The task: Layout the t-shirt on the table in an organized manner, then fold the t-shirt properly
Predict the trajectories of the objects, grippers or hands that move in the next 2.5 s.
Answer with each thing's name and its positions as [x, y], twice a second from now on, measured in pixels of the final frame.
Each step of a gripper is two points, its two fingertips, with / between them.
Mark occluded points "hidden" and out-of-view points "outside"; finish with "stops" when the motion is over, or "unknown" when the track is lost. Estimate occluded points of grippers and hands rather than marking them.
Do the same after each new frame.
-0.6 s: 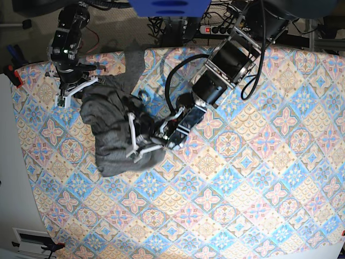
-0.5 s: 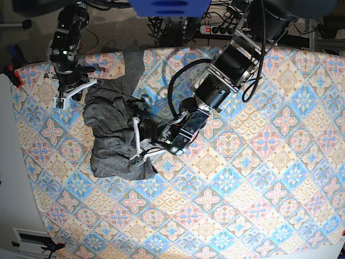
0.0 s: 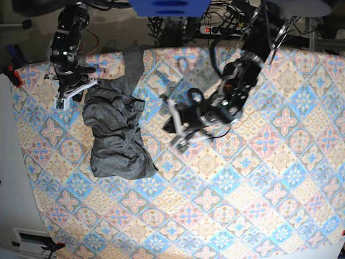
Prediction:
robot's left gripper: [158, 134]/[157, 134] [219, 100]/[218, 100] [228, 60]/[228, 60] [230, 28]/[230, 28] [223, 17]/[223, 17] [230, 40]/[230, 40]
robot's right gripper: [81, 93]/[81, 93] [77, 90]/[77, 90] [76, 54]/[76, 54] [87, 22]/[87, 22] [100, 13]/[100, 13] [103, 26]/[103, 26]

